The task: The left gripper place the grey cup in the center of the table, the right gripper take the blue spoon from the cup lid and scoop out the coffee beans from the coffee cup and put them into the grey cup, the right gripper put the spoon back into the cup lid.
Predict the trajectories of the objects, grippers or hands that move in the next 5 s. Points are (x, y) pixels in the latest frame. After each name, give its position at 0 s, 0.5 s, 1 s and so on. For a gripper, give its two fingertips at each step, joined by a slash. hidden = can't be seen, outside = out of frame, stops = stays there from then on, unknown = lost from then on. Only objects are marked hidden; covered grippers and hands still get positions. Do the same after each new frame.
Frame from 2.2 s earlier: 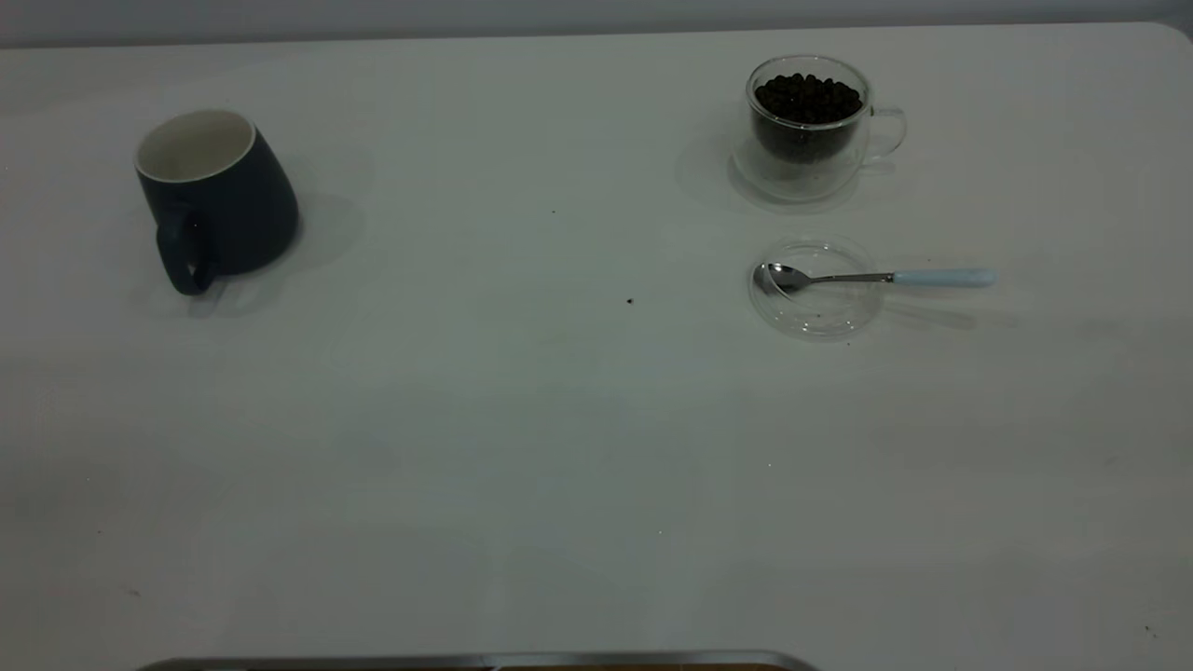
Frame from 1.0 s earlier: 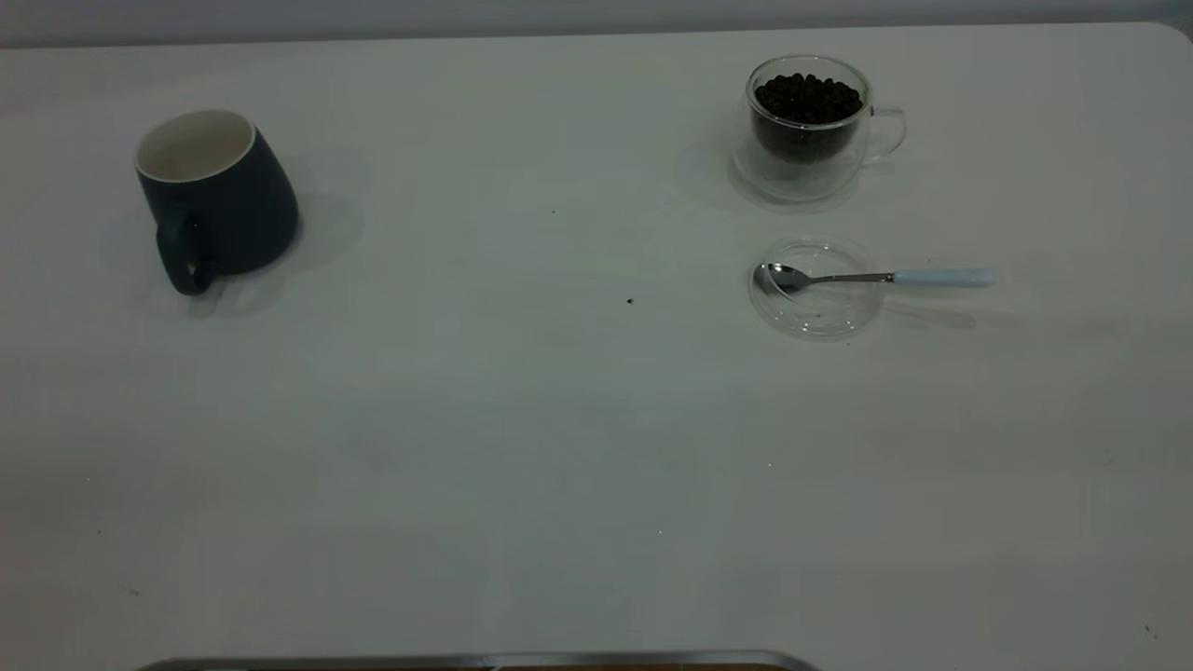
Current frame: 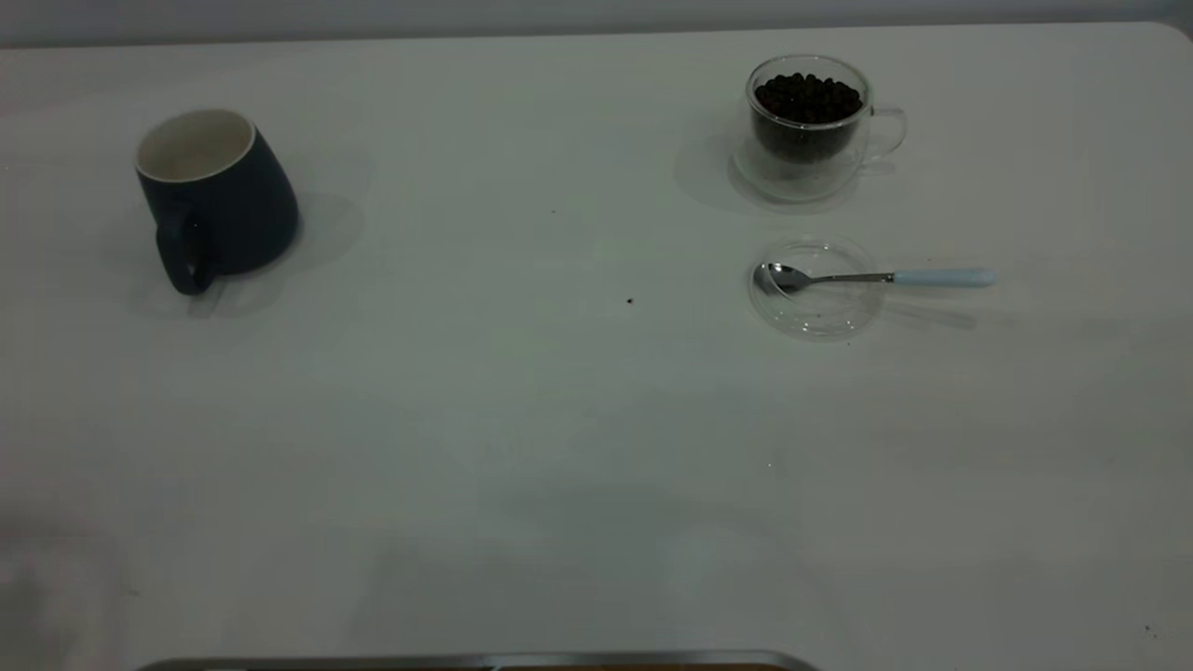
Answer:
dark grey mug: (218, 198) (218, 198) (218, 198) (224, 197) (366, 195) (504, 192) (531, 193) (557, 194) stops
robot's left gripper: outside outside outside (57, 106)/(66, 161) (201, 156)/(200, 213) (431, 134)/(422, 199) outside/(440, 47) outside outside outside outside

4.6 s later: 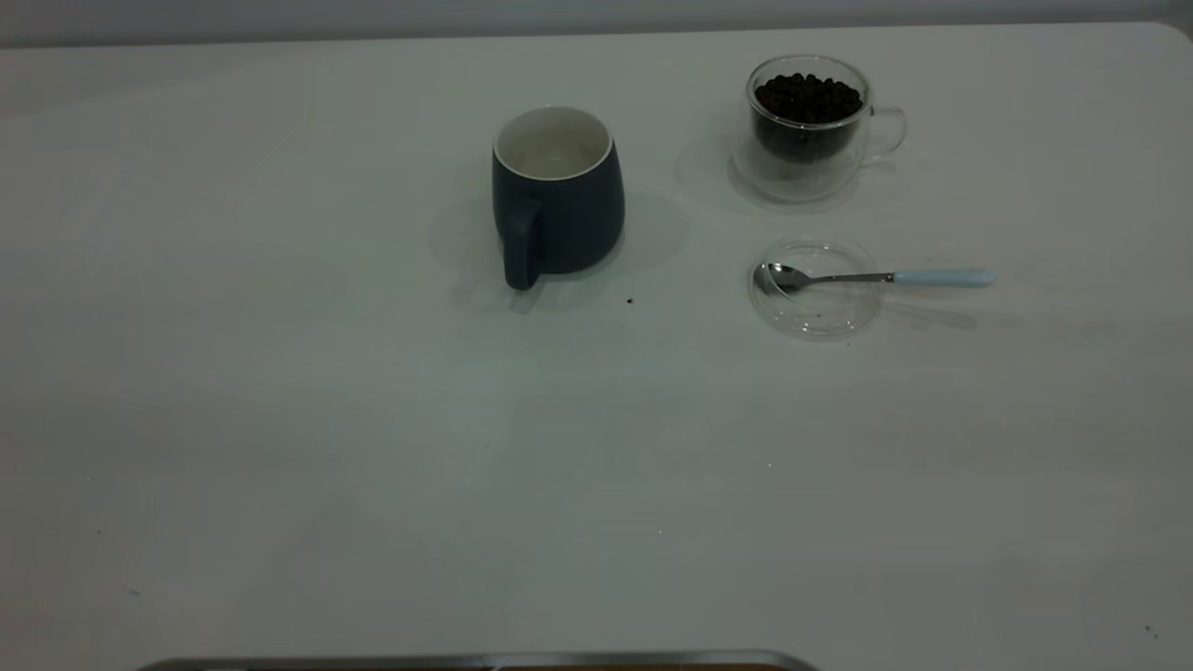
robot's right gripper: outside outside outside outside outside outside outside outside outside (1059, 70)/(1145, 125) (990, 178)/(1070, 255)

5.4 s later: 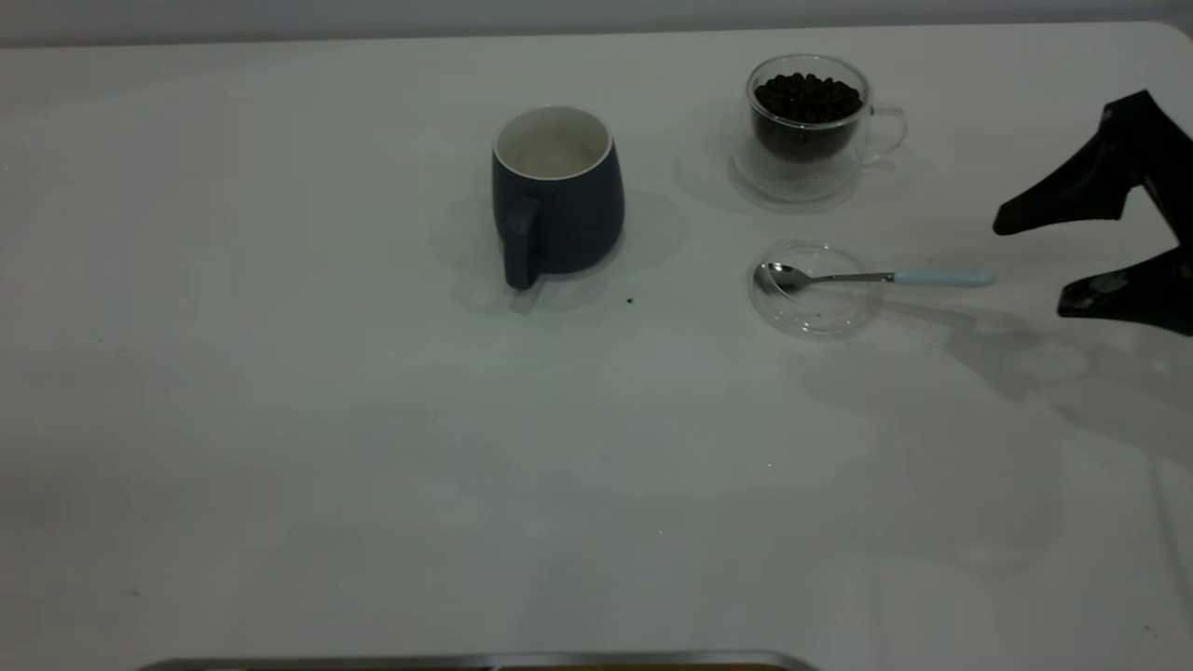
blue-handled spoon: (872, 278) (872, 278) (872, 278) (868, 275) (864, 273) (859, 270) (860, 245) (892, 138) (920, 41) (905, 58) (878, 87)
clear glass lid: (816, 289) (816, 289) (816, 289) (812, 287) (807, 285) (802, 283) (786, 284) (770, 291) stops
robot's right gripper: (999, 226)/(1060, 306) (954, 253)/(1000, 325) (923, 250)/(961, 313) (911, 234)/(943, 293) (910, 233)/(938, 296) (919, 252)/(930, 279) (922, 245)/(927, 256) (968, 124)/(974, 134) outside (951, 25)/(963, 27) (915, 74)/(925, 79)

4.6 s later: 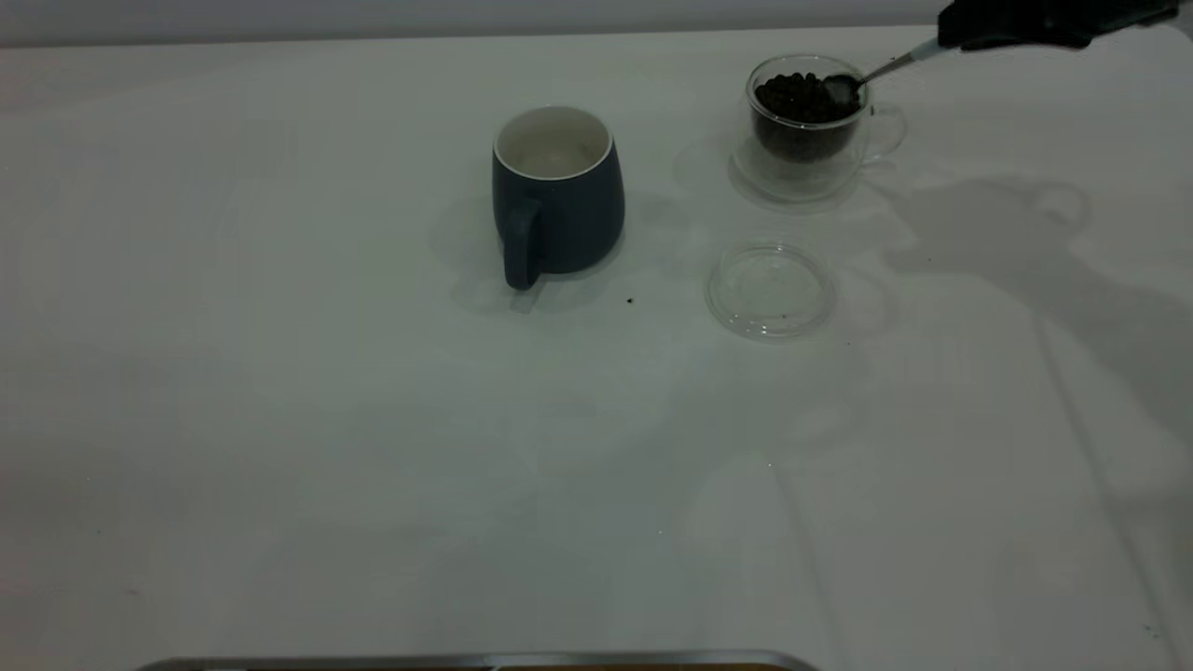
blue-handled spoon: (902, 62) (872, 94) (883, 102) (896, 94) (890, 76) (884, 58) (816, 41) (707, 58) (667, 66) (658, 67) (748, 66)
robot's right gripper: (947, 32)/(958, 34) (918, 70)/(928, 75) (946, 86)/(953, 95) (962, 86)/(967, 96) (961, 71)/(965, 83) (955, 54)/(958, 67) (906, 32)/(907, 46) (777, 34)/(779, 48) (732, 74)/(738, 86) (727, 47)/(733, 50) outside

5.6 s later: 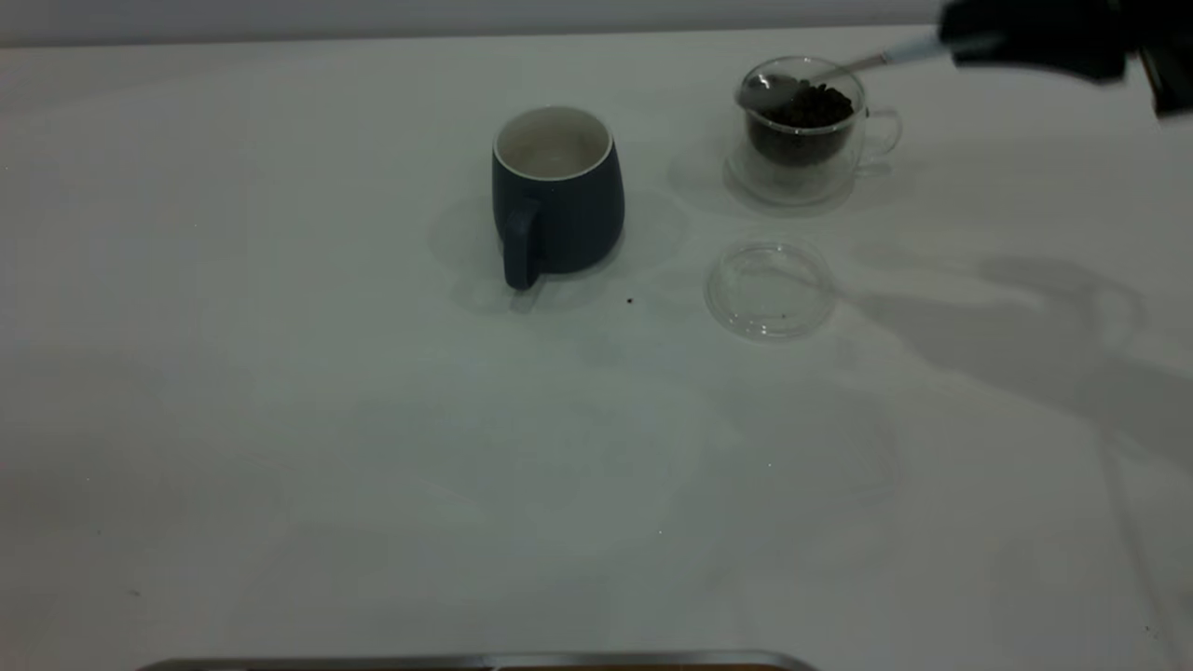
blue-handled spoon: (867, 65) (852, 183) (838, 259) (830, 268) (833, 272) (830, 282) stops
robot's right gripper: (944, 27)/(951, 41) (924, 222)/(931, 235) (898, 233)/(904, 244) (885, 252)/(891, 262) (871, 233)/(895, 269) (888, 270)/(934, 312) (914, 234)/(965, 273) (982, 44)/(1039, 79) outside outside outside

